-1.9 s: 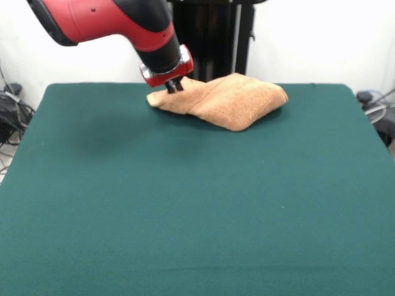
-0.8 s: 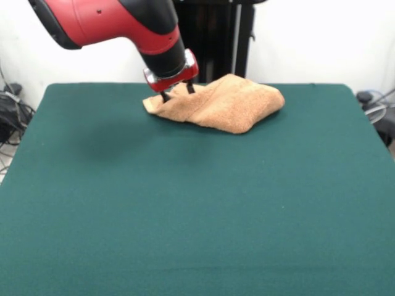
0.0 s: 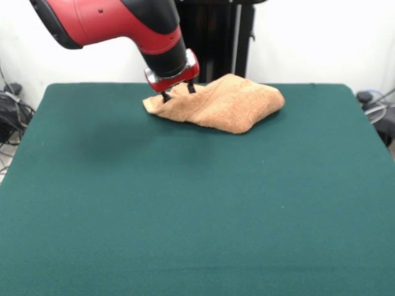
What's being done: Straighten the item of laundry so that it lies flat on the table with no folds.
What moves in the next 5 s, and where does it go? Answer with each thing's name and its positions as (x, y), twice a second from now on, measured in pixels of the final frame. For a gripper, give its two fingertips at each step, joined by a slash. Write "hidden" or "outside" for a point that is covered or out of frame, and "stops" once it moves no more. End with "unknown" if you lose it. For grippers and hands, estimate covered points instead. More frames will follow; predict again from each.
orange towel: (220, 102) (219, 103) (214, 104) (210, 102) (208, 106) stops
gripper: (192, 97)/(176, 105) (193, 101)/(177, 109) (195, 112)/(177, 121) (197, 114)/(180, 123) (218, 121)/(199, 129) (259, 113)/(240, 120) (276, 107)/(256, 113) (262, 104)/(240, 109) (259, 101)/(236, 105) (263, 101)/(240, 106) (255, 108)/(232, 112)

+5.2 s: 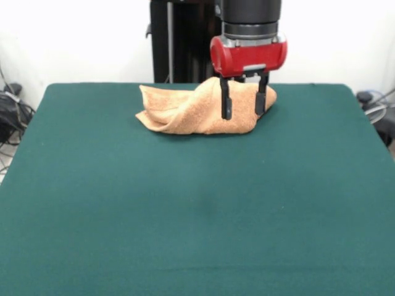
gripper: (259, 115)/(236, 119) (260, 119)/(237, 124) (254, 112)/(229, 116) (248, 91)/(224, 94) (237, 72)/(213, 75) (231, 67)/(209, 70) (237, 63)/(216, 67) (245, 67)/(225, 71) (245, 69)/(226, 73) (243, 69)/(224, 72) (240, 74)/(223, 77)

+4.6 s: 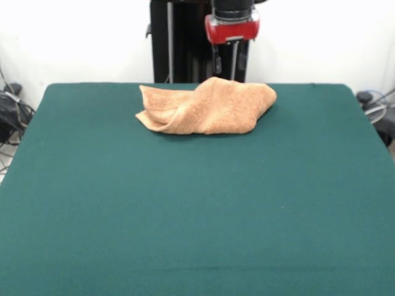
gripper: (242, 69)/(224, 72) (240, 75)/(222, 77) (240, 79)/(223, 82) (242, 83)/(226, 86) (240, 90)/(223, 93) (237, 94)/(220, 97) (240, 97)/(222, 101) (248, 98)/(230, 102) (257, 100)/(239, 105) (263, 101)/(249, 105) (260, 103)/(260, 103)

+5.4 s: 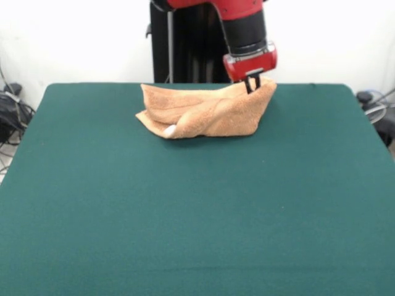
orange towel: (209, 110) (210, 110) (214, 109) (214, 109) (215, 109) (217, 109) (217, 108) (215, 110) stops
gripper: (260, 103)/(260, 103) (263, 105)/(263, 105) (271, 108)/(271, 108) (271, 110)/(271, 110) (276, 110)/(276, 110) (283, 109)/(283, 109) (291, 109)/(291, 109) (302, 98)/(302, 98) (309, 90)/(309, 90) (308, 88)/(308, 88) (305, 73)/(305, 73)

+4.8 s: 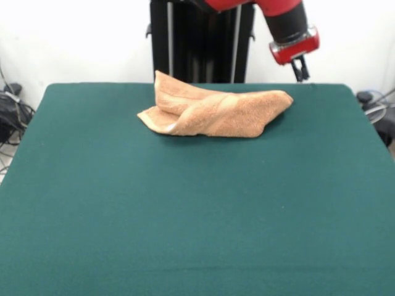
gripper: (307, 80)/(307, 80) (296, 58)/(296, 58) (280, 48)/(280, 48) (275, 48)/(275, 48) (272, 51)/(272, 51) (265, 59)/(265, 59) (253, 70)/(253, 70) (247, 86)/(247, 86) (246, 104)/(246, 104) (246, 112)/(246, 112) (249, 115)/(249, 115)

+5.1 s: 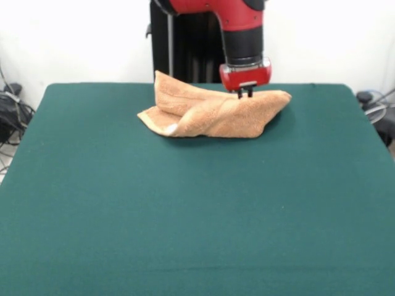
orange towel: (213, 111) (213, 111) (214, 111) (216, 110) (222, 110) stops
gripper: (250, 116)/(250, 116) (259, 117)/(259, 117) (265, 117)/(265, 117) (272, 116)/(264, 118) (287, 116)/(269, 120) (291, 119)/(272, 123) (292, 121)/(273, 125) (301, 112)/(282, 115) (304, 94)/(286, 96) (308, 90)/(290, 92) (301, 86)/(283, 88)

